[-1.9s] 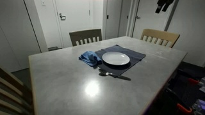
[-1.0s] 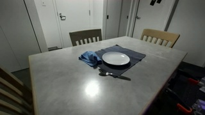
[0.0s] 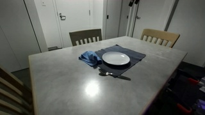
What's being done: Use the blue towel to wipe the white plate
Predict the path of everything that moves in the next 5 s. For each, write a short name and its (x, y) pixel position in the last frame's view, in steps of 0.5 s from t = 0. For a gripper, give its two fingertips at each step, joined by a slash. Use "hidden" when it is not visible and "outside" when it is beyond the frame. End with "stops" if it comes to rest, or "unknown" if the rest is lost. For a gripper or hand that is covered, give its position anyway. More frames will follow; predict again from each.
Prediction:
gripper: (136, 4)/(131, 6) (128, 2)/(123, 4) (115, 8)/(110, 10) (105, 11)/(100, 13) (104, 17)/(99, 18) (96, 25)/(91, 27) (94, 34)/(87, 35) (94, 36)/(86, 38) (93, 42)/(85, 45) (95, 50)/(87, 53) (95, 53)/(87, 56)

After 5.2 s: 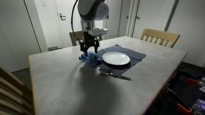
blue towel: (90, 58) (90, 59) (90, 59) (89, 59) (88, 58) (88, 56) (94, 56) (98, 56) (106, 54) (107, 57) (107, 57)
gripper: (96, 53)/(87, 57) (96, 54)/(88, 58) (94, 57)/(90, 59) (92, 58)/(91, 58) (91, 56)/(90, 57) (91, 52)/(91, 53) (96, 53)/(95, 54) (101, 55)/(100, 56) (109, 51)/(108, 51) (109, 57)/(109, 58) (110, 60)/(109, 60)

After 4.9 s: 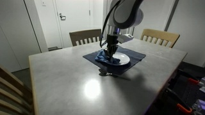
blue towel: (107, 57) (108, 57) (112, 57) (115, 57) (117, 57) (112, 54) (108, 54) (112, 56) (116, 57) (117, 57) (113, 56)
gripper: (110, 60)/(109, 60) (112, 60)/(111, 61) (116, 61)/(115, 61) (120, 60)/(120, 60) (120, 59)/(119, 59) (115, 56)/(114, 56) (111, 57)/(110, 57) (113, 59)/(113, 59) (118, 59)/(118, 60) (123, 59)/(122, 59) (120, 57)/(120, 58)

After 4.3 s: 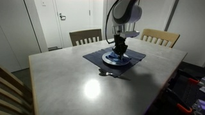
blue towel: (119, 58) (115, 57) (110, 55) (106, 54) (111, 57) (116, 57) (116, 54) (111, 46) (103, 41) (93, 47) (89, 54)
gripper: (121, 59)/(121, 60) (123, 58)/(122, 59) (113, 55)/(113, 56) (109, 57)/(109, 57) (114, 59)/(113, 59) (119, 59)/(118, 59) (119, 55)/(118, 55) (116, 43)/(115, 43) (106, 37)/(106, 38) (96, 45)/(95, 45) (93, 52)/(92, 53)

